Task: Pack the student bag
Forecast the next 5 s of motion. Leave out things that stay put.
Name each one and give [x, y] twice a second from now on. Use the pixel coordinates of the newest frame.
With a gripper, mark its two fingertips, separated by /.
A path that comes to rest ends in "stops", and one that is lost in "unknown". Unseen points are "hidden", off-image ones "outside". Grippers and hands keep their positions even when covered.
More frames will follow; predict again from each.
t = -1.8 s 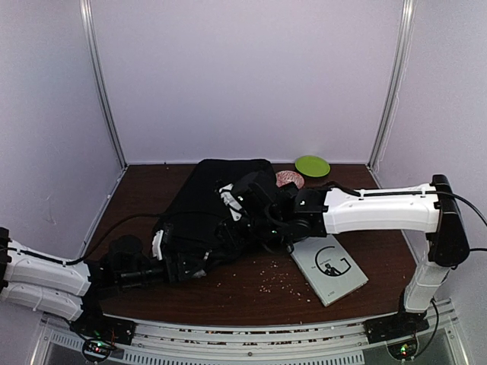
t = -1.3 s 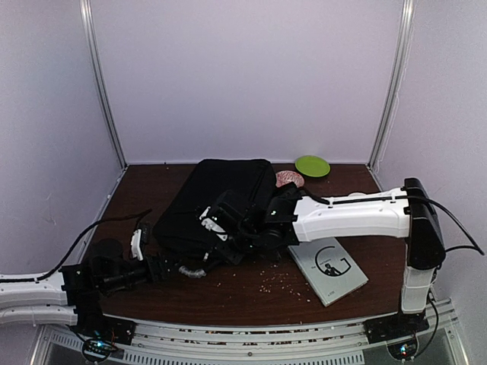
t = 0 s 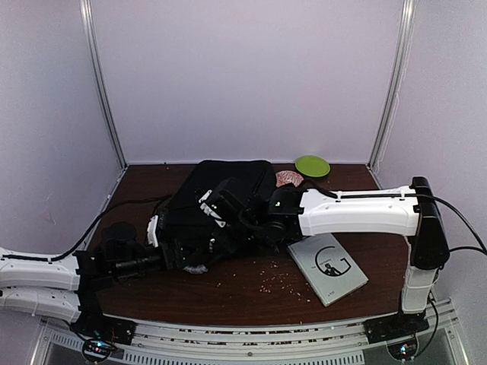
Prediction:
left gripper: [202, 247]/[202, 252] [212, 247]/[212, 251] [217, 246]/[217, 250] [220, 246]/[220, 250] [222, 245]/[222, 249] [221, 244]/[221, 248] [220, 244]/[220, 248] [220, 245]/[220, 249] [213, 248]/[213, 252] [194, 253]/[194, 256] [180, 252]/[180, 255]
right gripper: [212, 244]/[215, 248] [214, 243]/[217, 246] [220, 240]/[223, 244] [223, 238]/[226, 242] [224, 237]/[227, 241] [224, 237]/[227, 240] [224, 237]/[227, 241] [224, 237]/[228, 241] [226, 242]/[230, 246] [231, 246]/[234, 250] [238, 248]/[241, 252]

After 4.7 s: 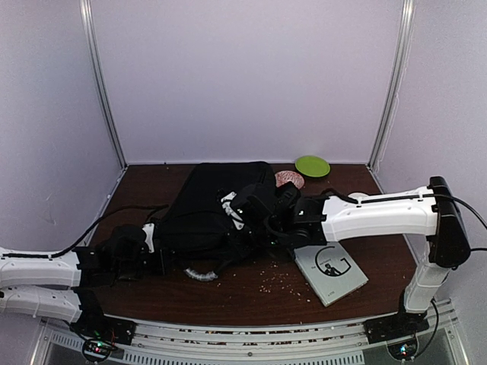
black backpack: [221, 212] [222, 212] [224, 213] [226, 214] [228, 215] [228, 217] [227, 219] [227, 221] [227, 223] [229, 227] [230, 229]
left gripper: [183, 255]/[183, 259] [178, 249]/[178, 253] [173, 243]/[173, 247] [171, 239]/[171, 243] [172, 240]/[172, 244] [176, 252]/[176, 256] [175, 258]/[175, 262] [174, 258]/[174, 262] [175, 259]/[175, 263] [174, 253]/[173, 258] [172, 241]/[170, 245]
right gripper: [234, 247]/[237, 251] [242, 249]/[245, 253] [251, 251]/[254, 255] [256, 249]/[260, 254] [246, 241]/[250, 248] [192, 240]/[198, 248] [180, 251]/[184, 257] [178, 260]/[183, 264] [184, 262]/[189, 267] [201, 258]/[206, 264] [235, 217]/[241, 227]

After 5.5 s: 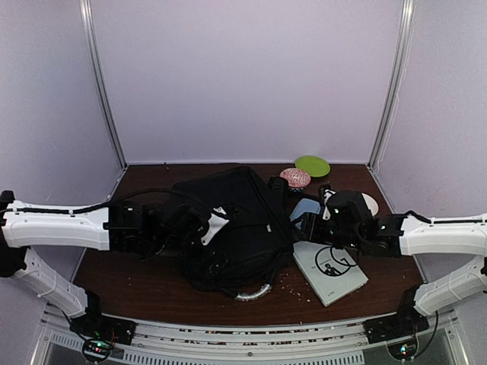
black backpack: [230, 229] [230, 229] [227, 229] [198, 224] [162, 230] [150, 231] [156, 226] stops
left gripper: [217, 266]/[211, 271] [218, 270]/[212, 274] [214, 272]/[208, 275] [171, 252]/[166, 255] [127, 236]/[123, 239] [126, 234]/[123, 238] [149, 240]/[146, 244] [160, 243]/[157, 247] stops
right gripper: [291, 223]/[294, 236] [289, 225]/[292, 235] [282, 226]/[285, 231] [237, 194]/[238, 199] [203, 188]/[204, 192] [226, 199]/[229, 211] [267, 215]/[269, 231] [298, 213]/[303, 224] [298, 205]/[314, 219] [292, 205]/[314, 220] [291, 207]/[314, 220]

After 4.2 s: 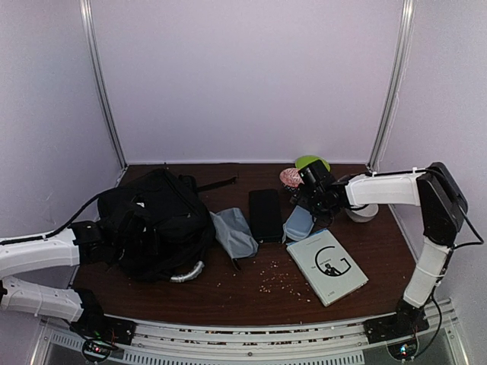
black backpack: [157, 224] [157, 224] [157, 224] [158, 226] [159, 230] [161, 231] [168, 233] stops
light blue case: [302, 219] [302, 219] [302, 219] [296, 214] [280, 202] [216, 243] [201, 256] [197, 262] [198, 262] [198, 261] [197, 257]
left gripper: [162, 243]/[160, 248] [162, 244]/[160, 248] [163, 244]/[160, 248] [160, 237]/[158, 241] [151, 217]/[151, 222] [154, 212]/[154, 216] [167, 216]/[167, 220] [172, 215]/[172, 220] stops
right gripper: [292, 203]/[314, 220] [291, 206]/[314, 220] [290, 209]/[314, 220] [283, 206]/[302, 215] [265, 193]/[273, 201] [200, 235]/[207, 242] [191, 241]/[198, 249] [199, 245]/[207, 256] [185, 282]/[196, 296] [184, 281]/[195, 295] [185, 278]/[196, 292]

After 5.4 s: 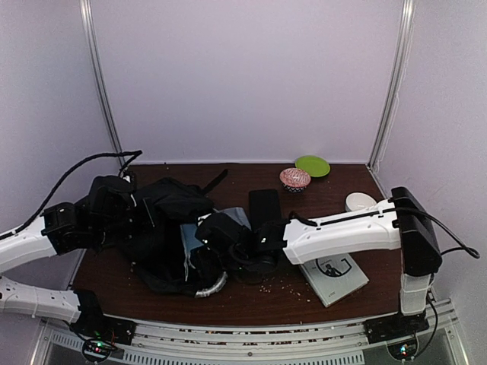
black backpack: [172, 233] [177, 230] [182, 228] [186, 226] [184, 225] [184, 225] [183, 223] [180, 222] [170, 228] [168, 232] [163, 232]
light blue case: [196, 248] [184, 227] hidden hidden hidden hidden hidden hidden [154, 221] hidden hidden
grey fabric pouch: [236, 231] [240, 218] [240, 216] [242, 216] [240, 216] hidden hidden hidden hidden [234, 228] [234, 228]
left gripper: [164, 208]/[164, 213] [163, 194]/[164, 199] [174, 191]/[175, 196] [182, 190]/[182, 195] [169, 186]/[171, 190] [163, 193]/[165, 198] [162, 191]/[164, 195] [149, 187]/[151, 192] [134, 193]/[136, 197] [143, 196]/[145, 201] [154, 222]/[155, 227]
right gripper: [189, 265]/[202, 280] [169, 239]/[179, 251] [162, 234]/[171, 245] [157, 227]/[165, 239] [160, 222]/[167, 235] [173, 224]/[176, 237] [174, 220]/[176, 234] [169, 212]/[171, 226] [179, 216]/[180, 230] [220, 221]/[222, 236] [302, 232]/[306, 245]

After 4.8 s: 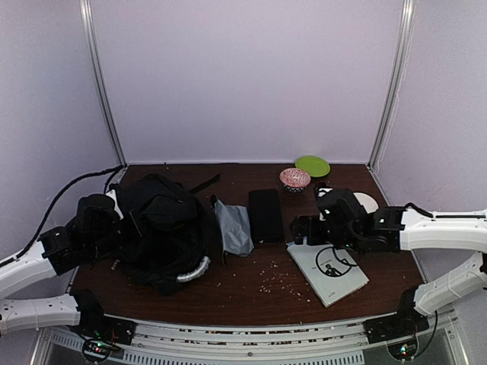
pale book with letter G: [327, 267] [327, 267] [327, 267] [320, 268] [310, 271] [310, 271] [306, 273] [311, 274] [317, 274] [322, 273] [322, 271]
thin blue book: [326, 266] [326, 266] [326, 266] [319, 267] [310, 271] [310, 271] [306, 272] [311, 273] stops
left gripper: [151, 219]/[152, 224] [161, 227]/[161, 234] [183, 230]/[182, 241] [231, 233]/[228, 245] [284, 250]/[280, 258] [293, 269]/[288, 276] [292, 276]/[288, 283] [294, 273]/[289, 280] [297, 271]/[292, 278] stops
right gripper: [290, 225]/[293, 239] [328, 246]/[333, 256] [345, 260]/[353, 270] [329, 265]/[341, 276] [315, 270]/[327, 280] [318, 269]/[331, 279] [316, 274]/[327, 283] [319, 278]/[331, 286] [323, 278]/[335, 287] [329, 276]/[340, 285] [331, 275]/[341, 283]

